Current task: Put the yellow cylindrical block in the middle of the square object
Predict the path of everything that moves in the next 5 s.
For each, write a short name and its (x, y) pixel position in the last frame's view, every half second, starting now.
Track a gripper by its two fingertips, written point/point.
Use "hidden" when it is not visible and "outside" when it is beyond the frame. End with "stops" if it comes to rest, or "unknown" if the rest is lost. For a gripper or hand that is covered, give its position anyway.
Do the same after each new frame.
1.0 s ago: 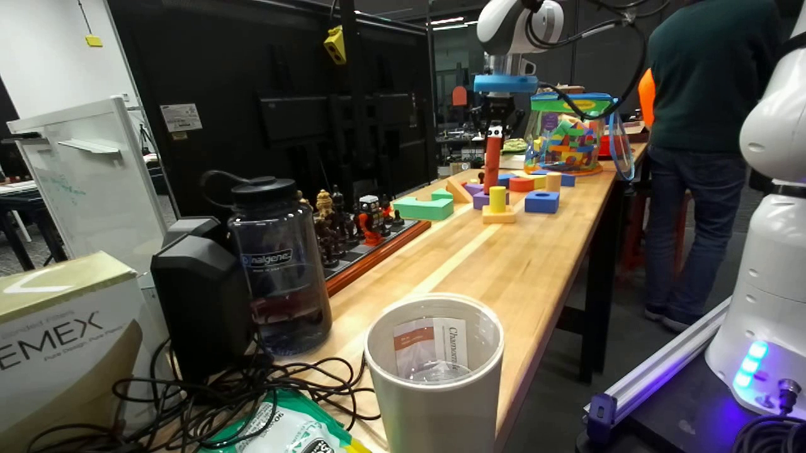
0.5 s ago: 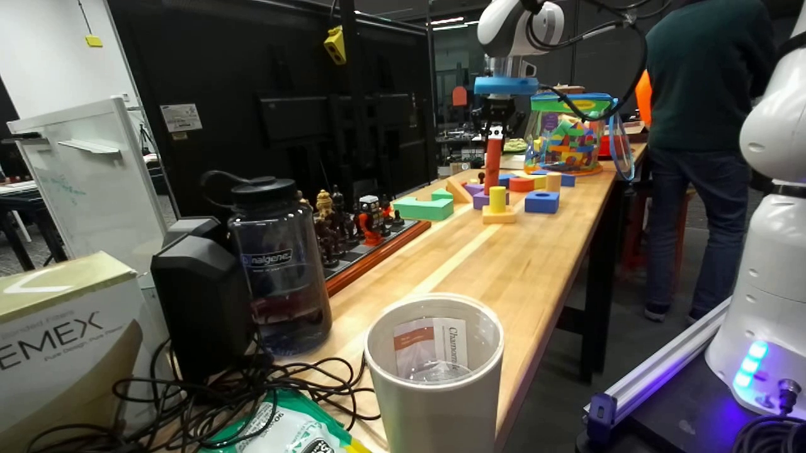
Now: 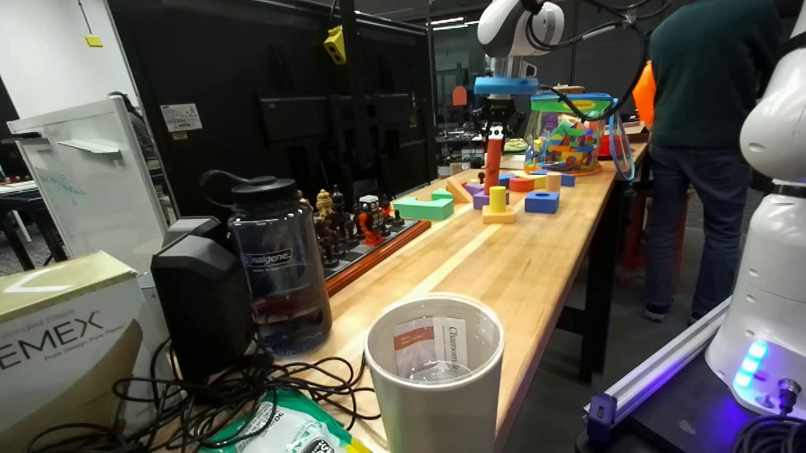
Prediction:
gripper: (502, 152)/(488, 151) (500, 151)/(487, 151) (499, 151)/(486, 151) (498, 162)/(484, 163) (496, 166)/(482, 166) (509, 171)/(482, 172) (514, 166)/(482, 166) (509, 148)/(477, 146) (505, 122)/(474, 115) (520, 102)/(490, 90) (534, 98)/(507, 80)

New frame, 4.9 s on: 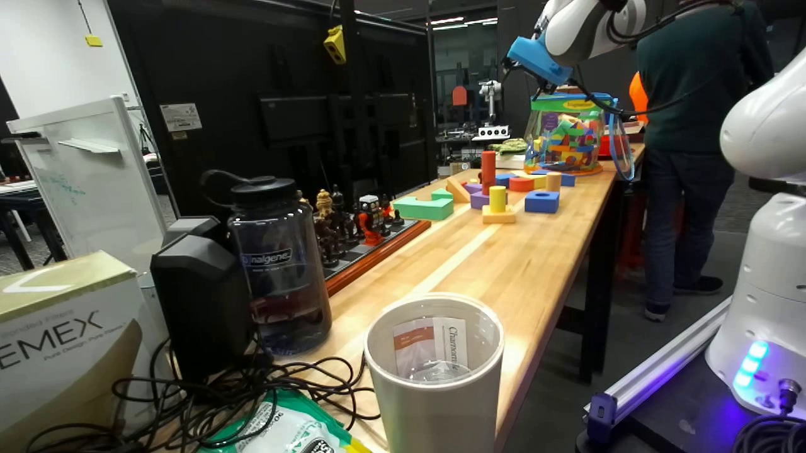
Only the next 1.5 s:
gripper: (533, 98)/(506, 82) (540, 88)/(514, 67) (538, 77)/(513, 55) (538, 80)/(513, 58)

